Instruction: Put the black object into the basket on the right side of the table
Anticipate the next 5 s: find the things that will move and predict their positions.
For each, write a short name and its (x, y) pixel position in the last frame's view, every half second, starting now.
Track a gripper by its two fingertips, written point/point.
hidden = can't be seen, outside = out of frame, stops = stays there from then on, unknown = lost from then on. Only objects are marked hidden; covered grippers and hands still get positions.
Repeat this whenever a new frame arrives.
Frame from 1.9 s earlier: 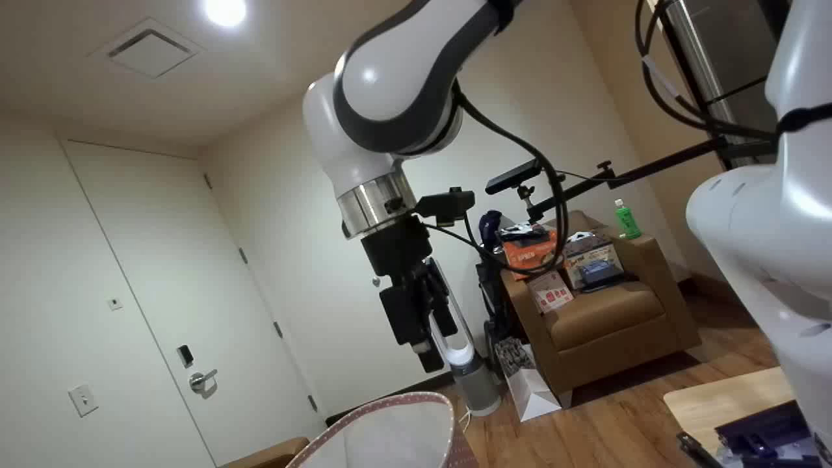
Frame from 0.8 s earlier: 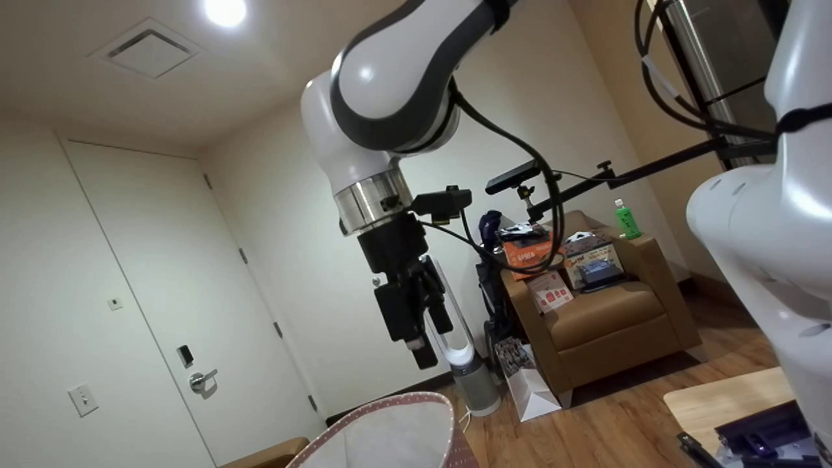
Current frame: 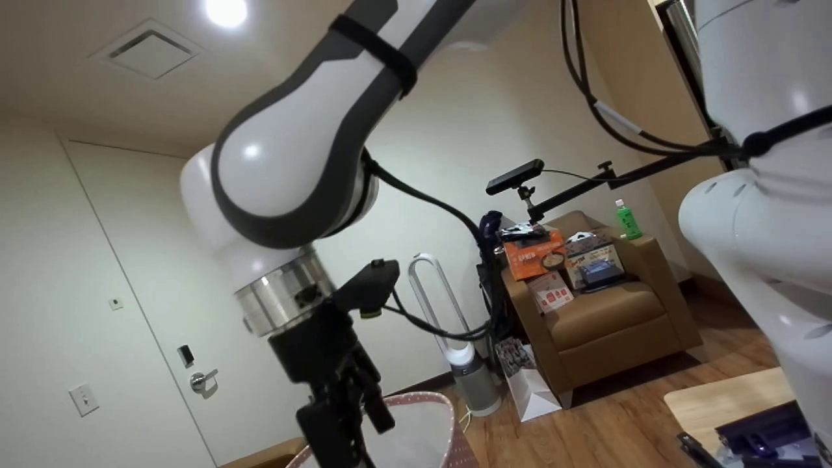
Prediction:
gripper: (387, 430)/outside outside outside outside outside outside outside outside outside outside outside

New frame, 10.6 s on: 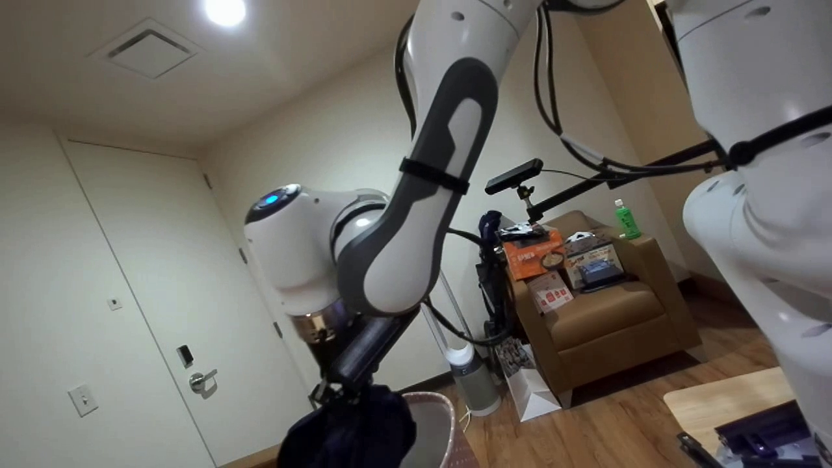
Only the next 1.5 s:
black cloth: (352, 439) (419, 450) hidden hidden
gripper: (368, 399)/(363, 405) (428, 461)/(423, 466) outside (338, 452)/outside

